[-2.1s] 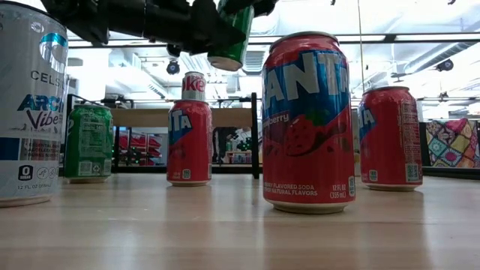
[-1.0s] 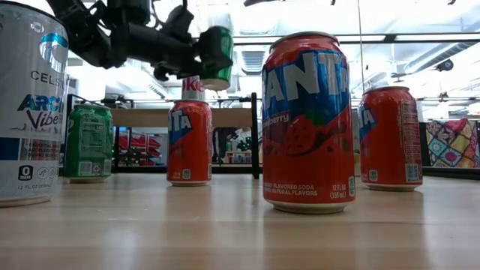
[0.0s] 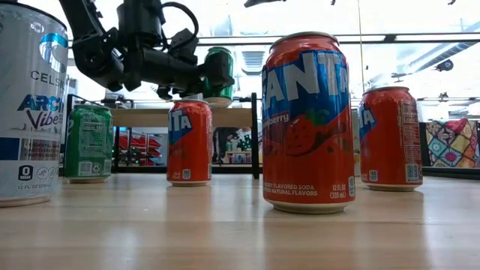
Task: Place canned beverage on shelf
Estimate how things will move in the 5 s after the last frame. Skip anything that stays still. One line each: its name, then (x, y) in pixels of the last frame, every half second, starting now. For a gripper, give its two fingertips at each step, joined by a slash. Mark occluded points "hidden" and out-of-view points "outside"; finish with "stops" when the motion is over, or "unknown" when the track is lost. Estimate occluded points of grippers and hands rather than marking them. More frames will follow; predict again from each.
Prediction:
robot's left gripper: (212, 85)/(230, 81) (211, 87)/(230, 83) (211, 91)/(229, 86) (210, 91)/(230, 86) (208, 83)/(232, 76) (199, 67)/(223, 63) (174, 45)/(195, 45) (182, 51)/(188, 53) (190, 66)/(190, 66) (199, 80)/(199, 80) (206, 80)/(206, 80)
robot's right gripper: outside/(243, 6) outside/(243, 6) outside/(243, 7) outside/(243, 7) outside/(244, 8) outside/(245, 10) (241, 13)/(248, 25) (239, 47)/(244, 52) (236, 55)/(236, 55) stops

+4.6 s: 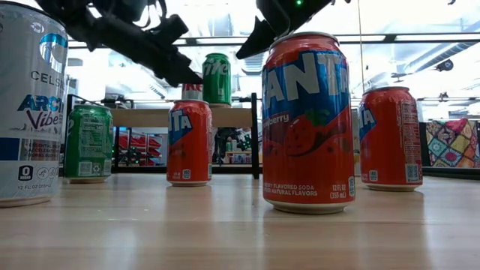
green Sprite can: (217, 80) (223, 81) (223, 81) (223, 81) (223, 81) (223, 81) (225, 83) (226, 84) stops
robot's left gripper: (201, 81)/(201, 81) (202, 79)/(202, 79) (191, 57)/(191, 57) (174, 42)/(174, 42) (172, 44)/(172, 44) stops
robot's right gripper: (237, 57)/(237, 57) (235, 57)/(235, 57) (214, 59)/(214, 59) (210, 61)/(210, 61) (213, 63)/(213, 63) (217, 66)/(217, 66) (220, 67)/(220, 67) (222, 69)/(222, 69) stops

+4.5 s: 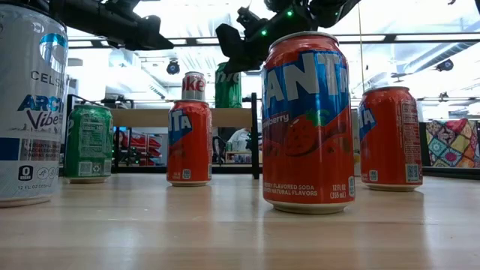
robot's right gripper: (225, 72)/(225, 72) (224, 71)/(224, 71) (217, 81)/(217, 81) (218, 81)/(218, 81) (222, 82)/(222, 82) (224, 84)/(224, 84) (219, 74)/(219, 74) (227, 76)/(227, 76) (235, 82)/(235, 82) (228, 82)/(228, 82) (228, 86)/(228, 86)

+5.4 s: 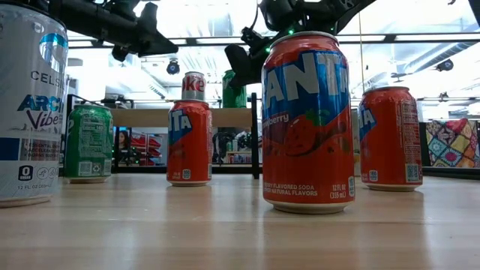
robot's left gripper: (176, 49)/(176, 49) (176, 49)/(176, 49) (176, 49)/(176, 49) (176, 49)/(176, 49) (179, 45)/(179, 45) (181, 28)/(181, 28) (165, 12)/(165, 12) (164, 12)/(164, 12) (176, 21)/(176, 21) (186, 29)/(186, 29) (186, 29)/(186, 29)
robot's right gripper: (230, 85)/(230, 85) (229, 83)/(229, 83) (230, 87)/(230, 87) (236, 88)/(236, 88) (235, 87)/(235, 87) (225, 59)/(225, 59) (227, 64)/(227, 64) (233, 79)/(233, 79) stops

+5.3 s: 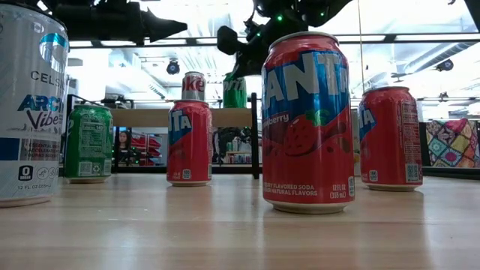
robot's left gripper: (186, 27)/(186, 27) (186, 26)/(186, 26) (186, 26)/(186, 26) (185, 24)/(185, 24) (186, 25)/(186, 25) (186, 25)/(186, 25) (185, 25)/(185, 25) (186, 25)/(186, 25) (186, 28)/(186, 28) (185, 20)/(185, 20) (199, 3)/(199, 3)
robot's right gripper: (232, 76)/(232, 76) (235, 78)/(235, 78) (231, 75)/(231, 75) (222, 86)/(222, 86) (227, 86)/(227, 86) (229, 86)/(229, 86) (231, 88)/(231, 88) (224, 78)/(224, 78) (239, 55)/(239, 55) (269, 50)/(269, 50) (276, 48)/(276, 48)

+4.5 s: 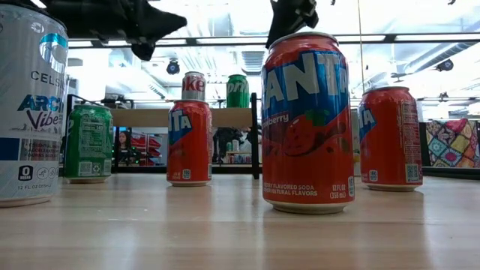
robot's left gripper: (185, 20)/(185, 20) (199, 3)/(199, 3) (185, 43)/(185, 43) (179, 48)/(179, 48) (178, 52)/(178, 52) (185, 69)/(185, 63) (187, 81)/(188, 65) (190, 98)/(192, 89) (192, 97)/(195, 88) (190, 101)/(194, 94) (194, 101)/(199, 93)
robot's right gripper: (269, 50)/(269, 50) (276, 48)/(276, 48) (287, 51)/(287, 51) (292, 41)/(292, 41) (300, 33)/(300, 33) (299, 25)/(299, 25) (299, 27)/(299, 27) stops

